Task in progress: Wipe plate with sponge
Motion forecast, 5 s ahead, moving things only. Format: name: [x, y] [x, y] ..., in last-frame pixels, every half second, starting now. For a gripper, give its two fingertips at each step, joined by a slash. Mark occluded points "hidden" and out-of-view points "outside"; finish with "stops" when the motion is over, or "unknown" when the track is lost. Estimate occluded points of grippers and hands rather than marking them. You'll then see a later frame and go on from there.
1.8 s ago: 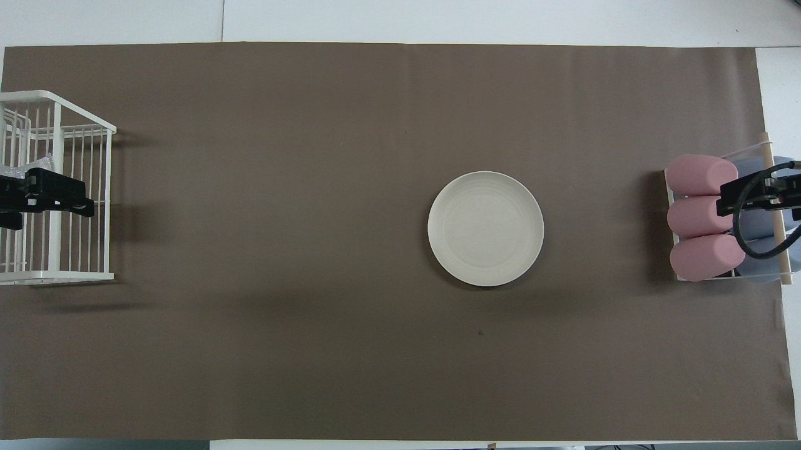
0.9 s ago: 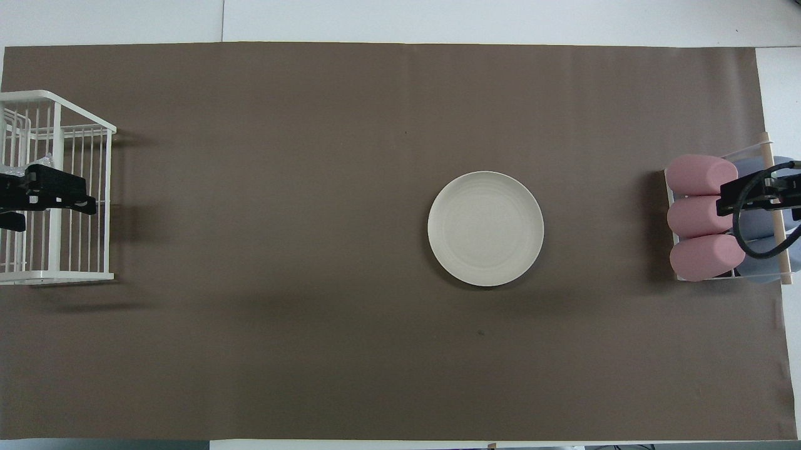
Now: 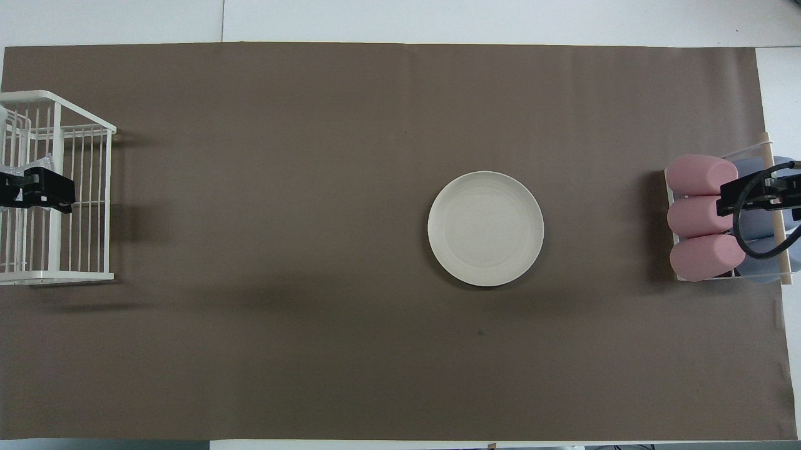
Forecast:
silver mesh sponge: [25, 181] [25, 181] [25, 181] [25, 181] [25, 181] [25, 181] [24, 180] [20, 176] hidden hidden [124, 179]
robot's left gripper: [57, 203]/outside [54, 181]/outside [76, 173]/[10, 161] [75, 185]/[11, 175] [69, 191]/[16, 184] [52, 190]/[25, 187] [39, 188]/[36, 188] [30, 181]/[27, 180] [6, 159]/[2, 158] [77, 171]/[74, 172] [114, 155]/[113, 156]
robot's right gripper: [794, 211]/[722, 207] [790, 210]/[718, 208] [783, 216]/[711, 202] [779, 230]/[713, 194] [755, 245]/[709, 190] [742, 252]/[707, 190] [731, 250]/[707, 187] [722, 249]/[704, 186] [691, 254]/[679, 191] [675, 252]/[665, 188] [647, 254]/[633, 192]

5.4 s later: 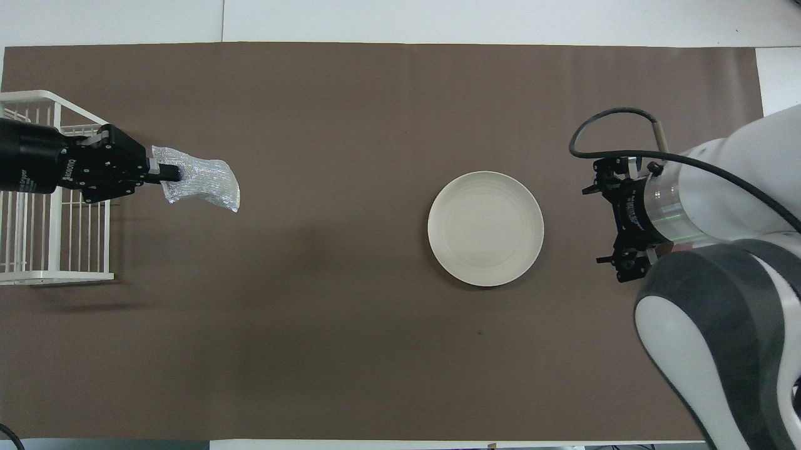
silver mesh sponge: [195, 179] [232, 216] [273, 240] [316, 251] [336, 260] [337, 262] [337, 263] [338, 264] [343, 262] [347, 260] [428, 220]
robot's left gripper: [173, 173]/[173, 175] [207, 214]/[206, 215] [258, 244]/[258, 244] [300, 256]/[300, 256] [310, 264]/[310, 263] [311, 265]/[311, 265] [311, 268]/[311, 268] [311, 269]/[312, 269] [313, 272]/[313, 272] [310, 274]/[312, 272] [297, 272]/[302, 270]
robot's right gripper: [604, 256]/[590, 194] [517, 240]/[504, 181] [446, 245]/[432, 187] [403, 264]/[390, 205] [356, 293]/[344, 234] [359, 296]/[352, 237] [357, 293]/[351, 235] [349, 296]/[345, 253] [346, 281]/[345, 270] [352, 273]/[352, 266] [430, 226]/[430, 220]

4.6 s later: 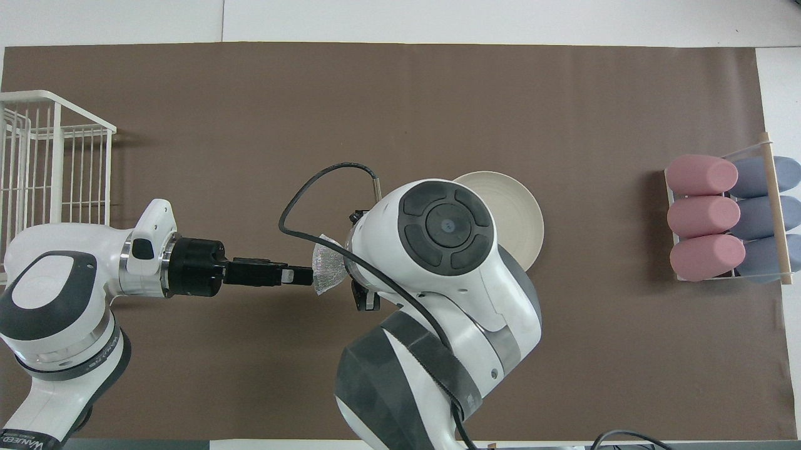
silver mesh sponge: [348, 260] [437, 217] [467, 229] [472, 237] [483, 234] [503, 223] [478, 223] [448, 231] [478, 219] [515, 205] [497, 211]
robot's left gripper: [309, 274]/[311, 272] [296, 271]/[301, 269] [277, 271]/[272, 266] [259, 264]/[241, 261] [238, 251]/[204, 252] [189, 249]/[141, 246] [121, 233]/[57, 234] [93, 218]/[25, 228] [92, 217]/[24, 228] [81, 216]/[13, 229] [77, 217]/[9, 229]
robot's right gripper: [356, 270]/[356, 263] [440, 226]/[441, 220] [482, 239]/[482, 233] [473, 243]/[473, 237] [487, 236]/[487, 231] [514, 226]/[514, 221] [495, 219]/[496, 214] [451, 238]/[452, 233] [471, 229]/[472, 224] [523, 210]/[524, 205] [512, 214]/[513, 209]

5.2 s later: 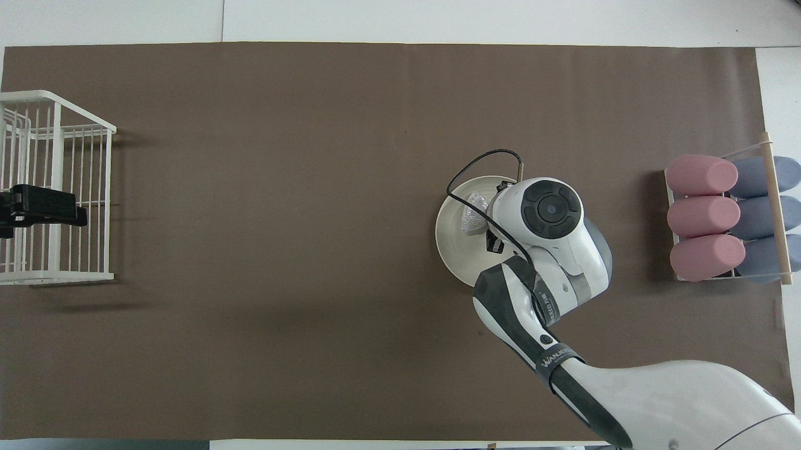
silver mesh sponge: [486, 214] [465, 227] [468, 234] [452, 224] hidden hidden [333, 211] [333, 210] hidden hidden hidden
robot's left gripper: [77, 217]/[8, 230] [76, 217]/[8, 230] [75, 217]/[7, 230] [76, 217]/[7, 230] [108, 210]/[65, 229] [181, 214]/[170, 230] [230, 219]/[234, 234] [272, 202]/[277, 218] [301, 194]/[297, 207] [313, 194]/[308, 202] [316, 203]/[315, 203]
robot's right gripper: [494, 220]/[495, 215] [467, 235]/[468, 230] [477, 244]/[478, 239] [474, 230]/[475, 224] [406, 255]/[407, 249] [378, 247]/[378, 240] [349, 221]/[350, 214] [344, 217]/[345, 210] [348, 221]/[349, 214] stops

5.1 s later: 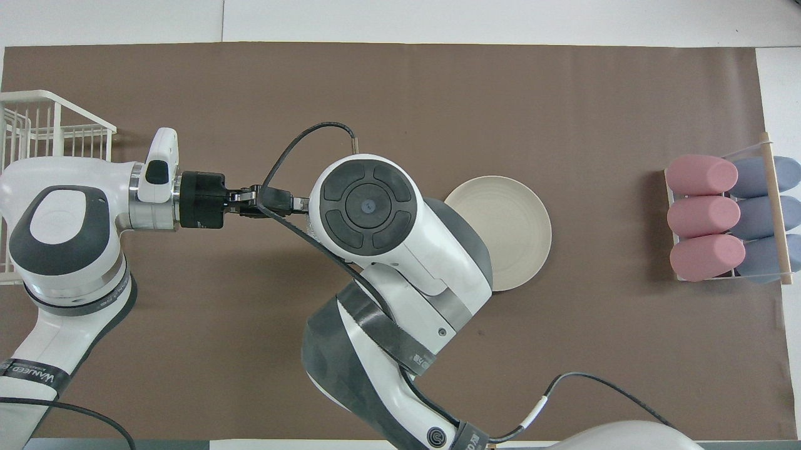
silver mesh sponge: hidden hidden [341, 224] [314, 230] [288, 233] [251, 251] hidden hidden hidden hidden hidden
robot's left gripper: [316, 203]/[315, 203] [317, 207]/[317, 207] [313, 209]/[312, 210] [291, 214]/[290, 214] [261, 213]/[260, 214] [233, 236]/[230, 236] [171, 250]/[168, 250] [95, 240]/[91, 239] [51, 223]/[48, 223] [34, 188]/[31, 187] [21, 164]/[18, 163]
robot's right gripper: [350, 221]/[350, 214] [354, 221]/[355, 213] [437, 235]/[436, 186] [605, 214]/[588, 156] [774, 229]/[724, 175] outside/[763, 198] [800, 230]/[728, 229] outside/[733, 233] [799, 222]/[726, 229] [781, 220]/[708, 229] [798, 221]/[727, 224]

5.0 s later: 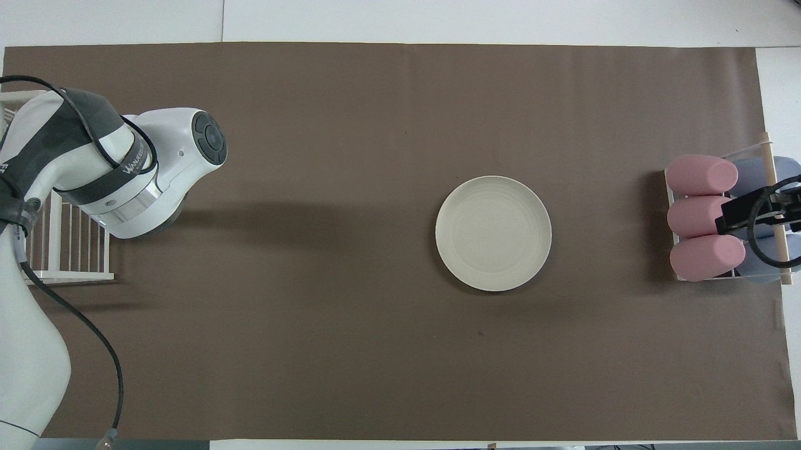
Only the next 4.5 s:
robot's left gripper: [21, 164]/[18, 163] [42, 159]/[39, 158] [44, 161]/[37, 158] [70, 168]/[19, 148] [82, 168]/[22, 149] [96, 150]/[22, 143] [89, 144]/[17, 158] [104, 175]/[36, 193] [109, 177]/[47, 194] [75, 216]/[7, 233]
robot's right gripper: [794, 222]/[724, 225] [777, 222]/[710, 225] stops

